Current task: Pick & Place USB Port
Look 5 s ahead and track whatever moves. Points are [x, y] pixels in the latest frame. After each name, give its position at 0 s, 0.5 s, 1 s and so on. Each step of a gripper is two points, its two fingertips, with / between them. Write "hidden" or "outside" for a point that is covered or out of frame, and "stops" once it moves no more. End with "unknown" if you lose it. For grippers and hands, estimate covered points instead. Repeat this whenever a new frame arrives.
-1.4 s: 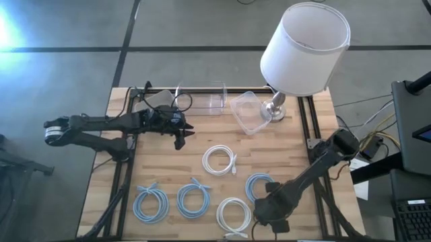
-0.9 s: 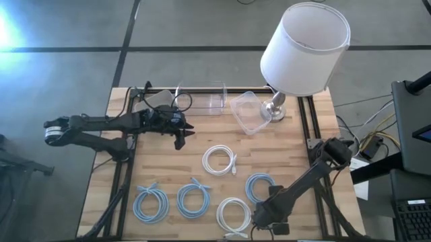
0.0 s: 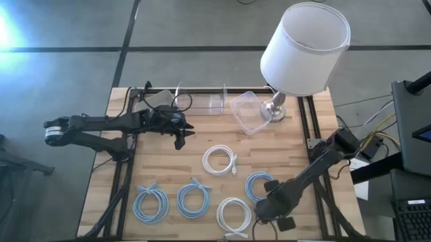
small grey USB adapter: hidden hidden [231, 143] [221, 137] [211, 135] [209, 137] [210, 134] [210, 133] [209, 133] hidden hidden
robot's left gripper: [193, 127]/[195, 132] [195, 126]/[196, 130] [200, 127]/[200, 132] [199, 128]/[199, 134] [209, 128]/[209, 134] [210, 126]/[210, 135] [210, 129]/[209, 138] [212, 128]/[212, 137] [211, 131]/[211, 133] [203, 126]/[204, 128] [177, 108]/[178, 110]
robot's right gripper: [277, 209]/[277, 209] [258, 171]/[258, 171] [244, 150]/[244, 150] [223, 138]/[223, 138] [211, 138]/[211, 138] [212, 136]/[212, 136] [213, 134]/[213, 134] [213, 134]/[213, 134] [213, 137]/[213, 133] [222, 142]/[223, 136] [236, 137]/[237, 131]

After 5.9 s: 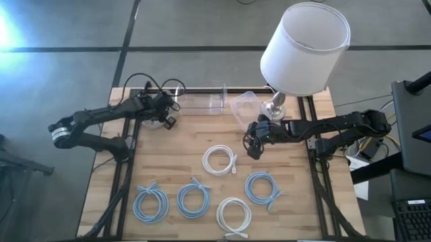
coiled blue cable: [151, 204] [151, 204] [151, 204] [151, 204] [151, 204] [151, 204] [151, 204] [151, 203] [152, 203] [160, 200] [173, 193]
robot's left gripper: [163, 111]/[164, 112] [162, 106]/[163, 107] [160, 108]/[161, 110] [159, 105]/[163, 109] [166, 104]/[171, 109] [180, 132]/[182, 138] [171, 158]/[172, 165] [159, 182]/[158, 189] [158, 191]/[155, 197] [161, 190]/[158, 195] [175, 183]/[174, 185]

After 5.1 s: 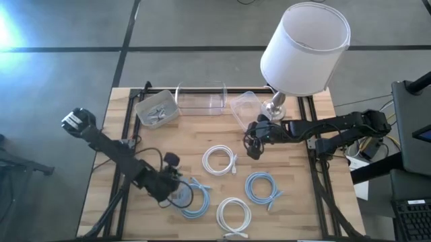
coiled blue cable: [177, 192] [186, 158] [194, 123] [203, 89] [203, 92] [203, 94] [203, 96] stops
robot's left gripper: [182, 176]/[181, 178] [193, 126]/[193, 128] [190, 83]/[192, 85] [191, 79]/[193, 81] [193, 85]/[195, 88] [194, 84]/[197, 90] [192, 81]/[196, 88] [190, 90]/[192, 98] [198, 131]/[199, 139] [204, 167]/[202, 175] [203, 181]/[201, 189]

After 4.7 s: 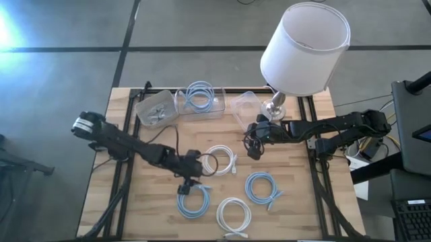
coiled blue cable: [193, 200] [193, 200] [194, 199] [198, 183] [205, 144] [209, 117] [206, 96] [201, 94] stops
robot's left gripper: [204, 176]/[202, 184] [202, 182]/[200, 190] [201, 185]/[199, 190] [203, 172]/[203, 175] [198, 126]/[199, 129] [200, 104]/[202, 106] [198, 86]/[200, 88] [193, 87]/[194, 89] [192, 91]/[194, 94] [186, 87]/[190, 93] [188, 88]/[192, 97]
robot's right gripper: [243, 140]/[244, 135] [243, 140]/[244, 135] [243, 140]/[245, 135] [243, 140]/[245, 135] [243, 140]/[244, 135] [243, 140]/[244, 135] [243, 140]/[244, 135] [243, 141]/[245, 135] [243, 141]/[245, 135] [243, 141]/[245, 135] [245, 152]/[245, 146]

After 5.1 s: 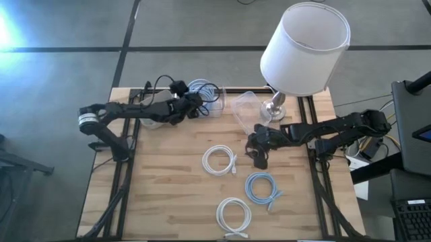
coiled blue cable: [262, 189] [262, 188] [262, 186] [263, 184] [260, 182] [240, 164] [226, 147] [222, 146] stops
robot's left gripper: [188, 87]/[193, 96] [196, 92]/[201, 102] [194, 96]/[199, 106] [194, 95]/[199, 105] [196, 97]/[200, 107] [206, 118]/[208, 126] [220, 129]/[222, 137] [217, 131]/[219, 140] [217, 131]/[219, 139] [217, 134]/[218, 136] [216, 133]/[217, 135]
robot's right gripper: [246, 154]/[246, 148] [255, 166]/[255, 161] [267, 176]/[267, 171] [265, 176]/[264, 171] [260, 173]/[260, 172] [242, 147]/[242, 147] [230, 134]/[230, 134] [224, 135]/[224, 135] [224, 136]/[224, 136] [224, 136]/[224, 135] [225, 138]/[226, 132]

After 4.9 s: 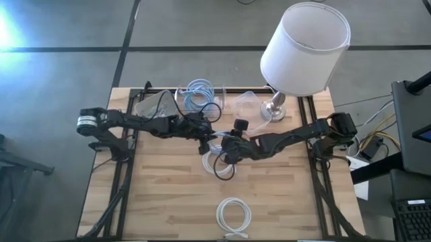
coiled blue cable: [222, 145] [220, 134] [214, 108] [205, 103] [201, 102] stops
robot's left gripper: [217, 133]/[217, 136] [215, 126]/[216, 128] [206, 94]/[208, 97] [195, 84]/[196, 85] [195, 80]/[196, 81] [195, 89]/[195, 90] [194, 92]/[195, 94] [192, 86]/[196, 94] [193, 81]/[198, 90] [198, 91]/[202, 100] [201, 107]/[203, 117]
robot's right gripper: [224, 137]/[225, 132] [239, 135]/[242, 128] [249, 136]/[252, 130] [250, 139]/[253, 133] [250, 138]/[252, 133] [250, 138]/[252, 133] [250, 138]/[252, 133] [245, 138]/[247, 133] [234, 146]/[236, 140] [230, 150]/[232, 146] [227, 152]/[229, 148]

